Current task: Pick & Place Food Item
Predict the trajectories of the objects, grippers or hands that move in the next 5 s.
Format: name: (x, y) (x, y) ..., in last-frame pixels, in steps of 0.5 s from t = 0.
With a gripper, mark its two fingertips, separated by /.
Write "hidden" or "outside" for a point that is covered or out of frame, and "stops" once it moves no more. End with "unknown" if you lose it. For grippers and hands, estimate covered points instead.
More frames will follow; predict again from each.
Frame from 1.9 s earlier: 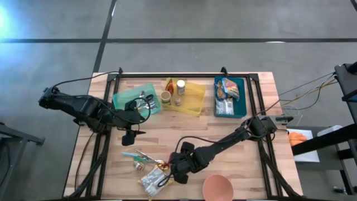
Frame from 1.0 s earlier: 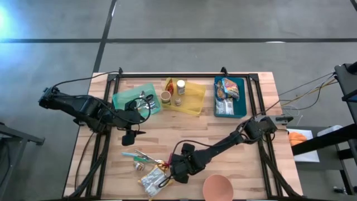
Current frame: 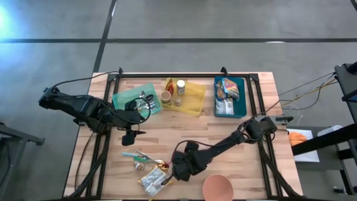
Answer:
pink-lidded spice container: (178, 158) (180, 151) (181, 143) (179, 142) (174, 139) (173, 139) (173, 139) (172, 141) (172, 143) (170, 144) (167, 143)
robot's left gripper: (146, 120)/(146, 132) (150, 121)/(152, 132) (155, 125)/(159, 131) (158, 132)/(163, 135) (164, 135)/(167, 139) (166, 136)/(169, 140) (167, 137)/(170, 142) (166, 137)/(168, 142) (165, 139)/(167, 144) (166, 139)/(168, 144) (167, 142)/(167, 147)
robot's right gripper: (181, 164)/(185, 154) (183, 159)/(187, 148) (184, 149)/(189, 138) (182, 146)/(187, 136) (175, 145)/(179, 134) (173, 143)/(178, 132) (171, 144)/(176, 133) (172, 147)/(176, 135) (172, 150)/(177, 138) (170, 151)/(174, 138) (167, 149)/(171, 137)

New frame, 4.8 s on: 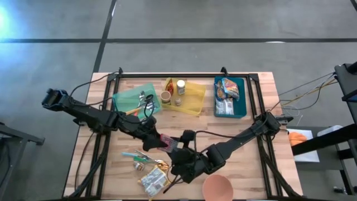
pink-lidded spice container: (167, 143) (167, 143) (167, 140) (170, 127) (172, 114) (177, 103) (185, 95) (188, 95) hidden hidden hidden
robot's left gripper: (167, 141)/(167, 146) (166, 143)/(167, 146) (164, 140)/(166, 144) (160, 124)/(163, 128) (165, 111)/(168, 116) (171, 100)/(175, 106) (180, 93)/(183, 100) (184, 88)/(185, 95) (184, 91)/(184, 98) (183, 96)/(183, 102) (183, 97)/(181, 104)
robot's right gripper: (167, 150)/(171, 138) (167, 148)/(171, 136) (167, 150)/(172, 135) (180, 140)/(185, 130) (190, 136)/(194, 129) (199, 133)/(203, 126) (198, 139)/(201, 130) (201, 140)/(203, 131) stops

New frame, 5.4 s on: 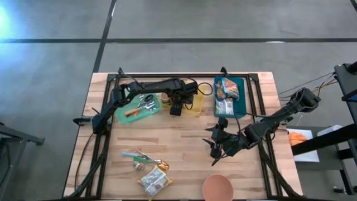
robot's left gripper: (179, 99)/(178, 106) (179, 100)/(178, 107) (179, 98)/(178, 108) (178, 94)/(177, 105) (174, 96)/(174, 107) (156, 120)/(156, 132) (135, 131)/(135, 140) (128, 142)/(127, 151) (130, 145)/(129, 155) (131, 150)/(129, 159) (130, 152)/(129, 158)

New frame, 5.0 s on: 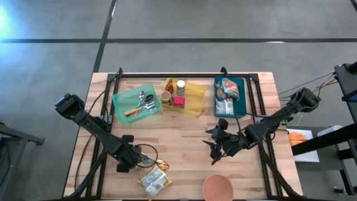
blue-handled spoon: (136, 156) (136, 156) (137, 156) (137, 156) (137, 156) (137, 156) (136, 152) hidden (134, 93) (134, 94) (138, 105)
robot's left gripper: (130, 152)/(129, 158) (129, 155)/(129, 156) (130, 154)/(129, 154) (130, 150)/(129, 158) (127, 148)/(126, 158) (126, 153)/(126, 155) (125, 150)/(125, 151) (133, 140)/(133, 142) (134, 112)/(135, 113) (129, 103)/(130, 104) (130, 108)/(131, 109)

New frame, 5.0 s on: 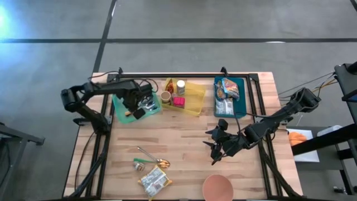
blue-handled spoon: (138, 105) (138, 111) (138, 111) (139, 112) stops
robot's left gripper: (130, 108)/(131, 109) (129, 114)/(129, 115) (129, 115)/(130, 116) (131, 118)/(131, 119) (130, 118)/(132, 120) (129, 117)/(132, 121) (126, 110)/(131, 116) (132, 108)/(136, 115) (145, 130)/(144, 140) (151, 143)/(149, 152) (151, 148)/(147, 156)

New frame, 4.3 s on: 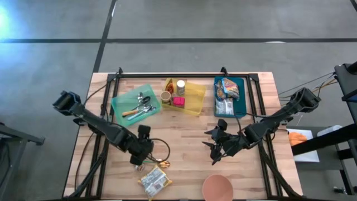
silver metal utensil: (150, 156) (150, 156) (150, 156) (150, 156) (150, 156) (150, 155) (148, 153) (148, 150) (146, 143) (141, 124) (139, 107)
green-handled gold spoon: (152, 162) (152, 162) (152, 162) (152, 162) (153, 160) (153, 158) (156, 158) stops
small glass shaker: (139, 166) hidden hidden hidden hidden hidden (138, 170) (138, 172) stops
robot's left gripper: (151, 140)/(149, 150) (151, 147)/(147, 155) (151, 149)/(148, 156) (150, 152)/(148, 157) (149, 154)/(148, 156) (148, 155)/(148, 155) (148, 153)/(148, 153) (148, 149)/(148, 149) (149, 145)/(149, 145) (143, 122)/(143, 122) (135, 105)/(135, 105)

